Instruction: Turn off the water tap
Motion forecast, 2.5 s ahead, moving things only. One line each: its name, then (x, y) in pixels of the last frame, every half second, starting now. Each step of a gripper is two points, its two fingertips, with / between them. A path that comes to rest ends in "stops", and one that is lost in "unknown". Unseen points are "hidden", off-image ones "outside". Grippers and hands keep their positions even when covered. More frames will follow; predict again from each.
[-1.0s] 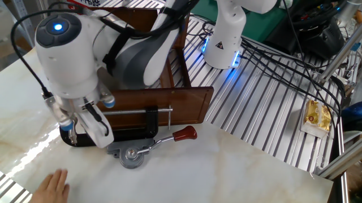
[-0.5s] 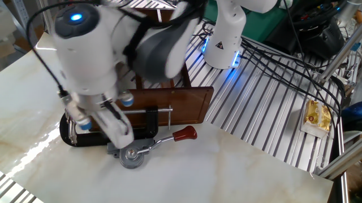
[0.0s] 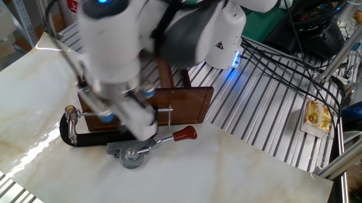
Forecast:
gripper: (123, 130)/(123, 130) (133, 120)/(133, 120) (138, 107)/(138, 107) (142, 82)/(142, 82) (137, 78)/(137, 78) (136, 77)/(136, 77)

